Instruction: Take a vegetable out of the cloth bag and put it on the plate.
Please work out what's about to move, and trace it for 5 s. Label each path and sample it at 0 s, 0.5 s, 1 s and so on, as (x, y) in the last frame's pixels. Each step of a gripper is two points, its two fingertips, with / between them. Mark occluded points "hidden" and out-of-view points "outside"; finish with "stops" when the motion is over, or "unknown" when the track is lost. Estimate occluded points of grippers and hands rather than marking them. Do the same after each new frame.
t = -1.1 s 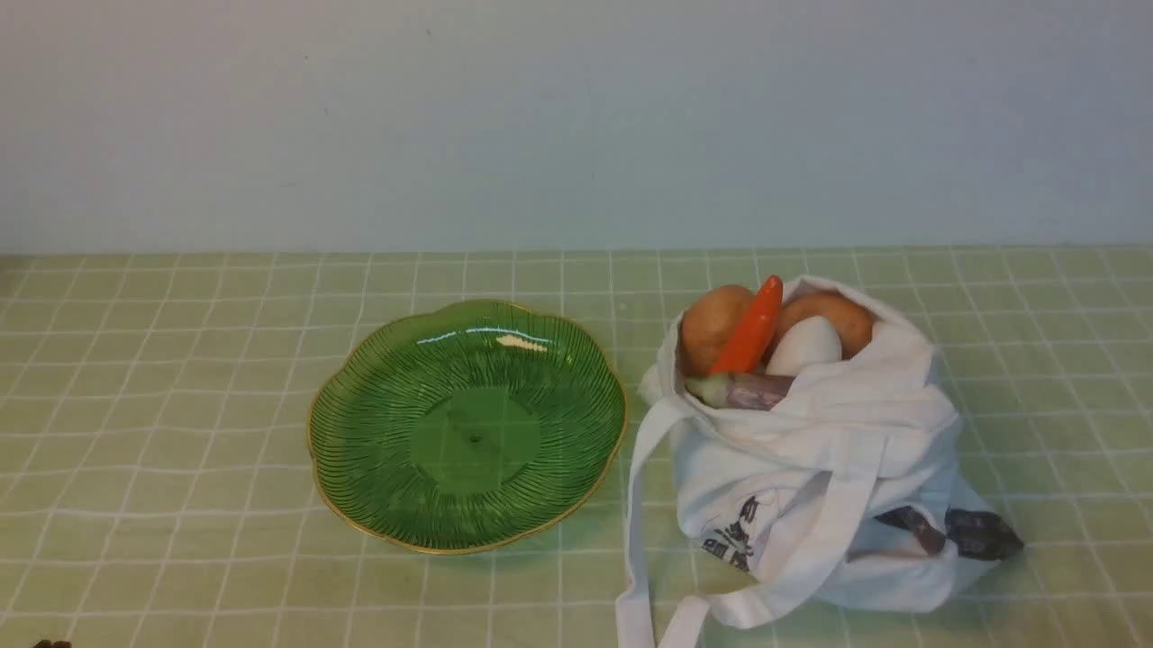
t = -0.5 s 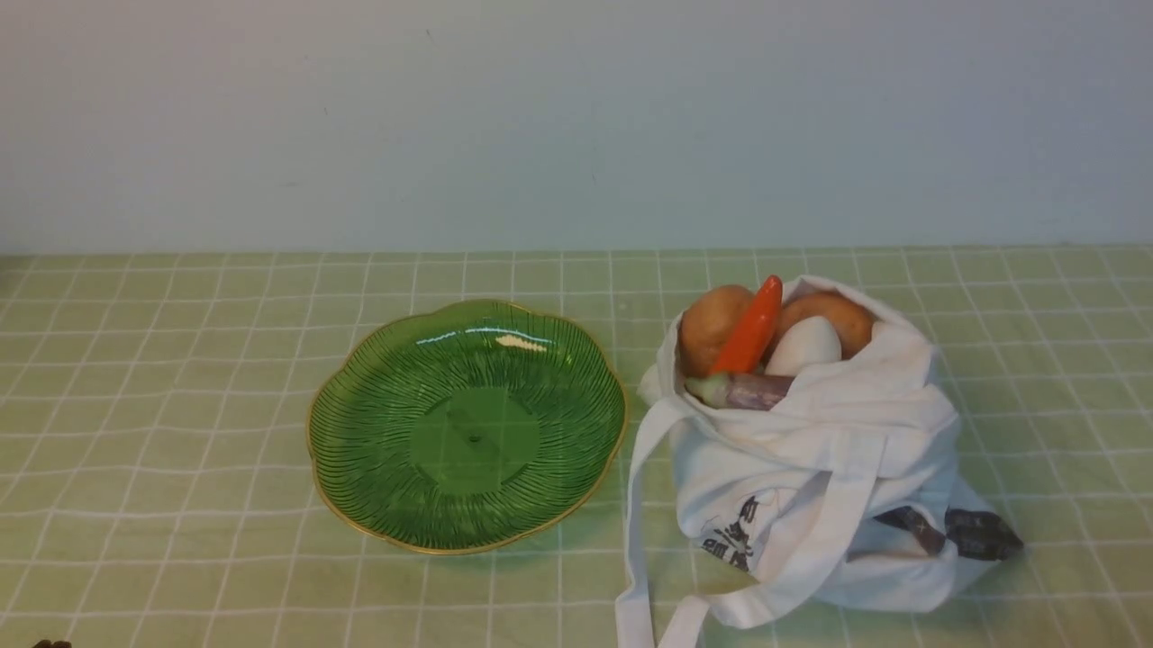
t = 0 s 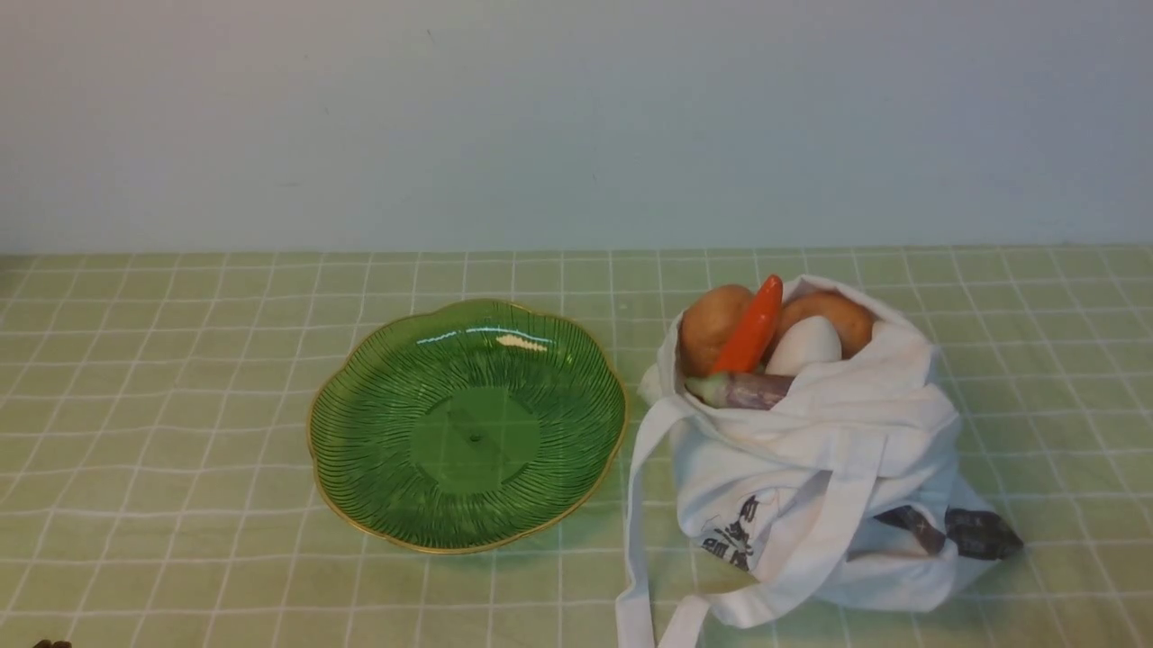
orange carrot with green leaves: (739, 355) (739, 355) (739, 355) (739, 355) (739, 355) (738, 355) (736, 358) (730, 342) (649, 305) (567, 267) (458, 365)
brown potato: (722, 331) (722, 331) (722, 331) (722, 331) (722, 331) (722, 332) (715, 338) (690, 360) stops
brown potato: (822, 333) (822, 333) (822, 333) (822, 333) (822, 333) (821, 333) (814, 336) (787, 344) stops
white radish: (800, 362) (800, 362) (800, 362) (800, 362) (800, 362) (800, 362) (795, 368) (774, 385) stops
purple eggplant: (767, 394) (767, 394) (767, 394) (767, 394) (767, 394) (767, 395) (763, 403) (748, 426) stops
robot's right gripper: outside outside outside (1103, 286)/(1103, 286) (774, 280)/(782, 279) (740, 285)/(790, 273) (764, 286)/(778, 283) (800, 224)/(816, 219) (853, 99)/(872, 95) (674, 126)/(689, 124) (505, 246)/(519, 242)

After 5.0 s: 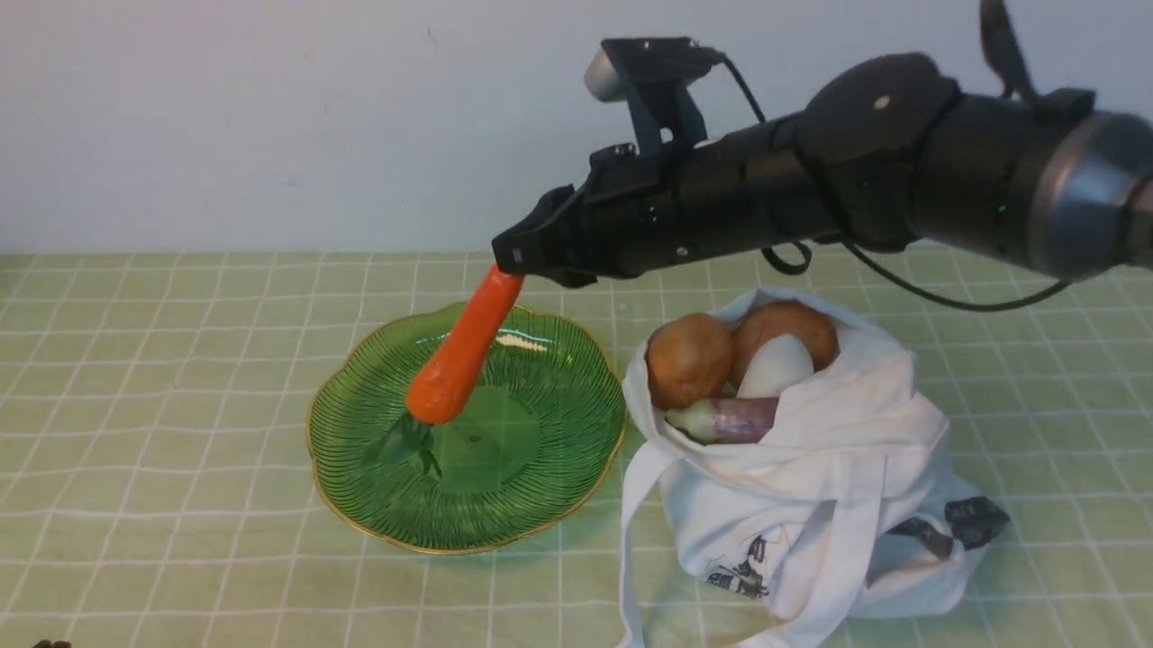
orange carrot with green leaves: (450, 373) (467, 441) stops
robot's right gripper: (505, 253)/(518, 249) (493, 285)/(537, 272) (606, 89)/(643, 76) outside outside outside outside outside outside outside outside

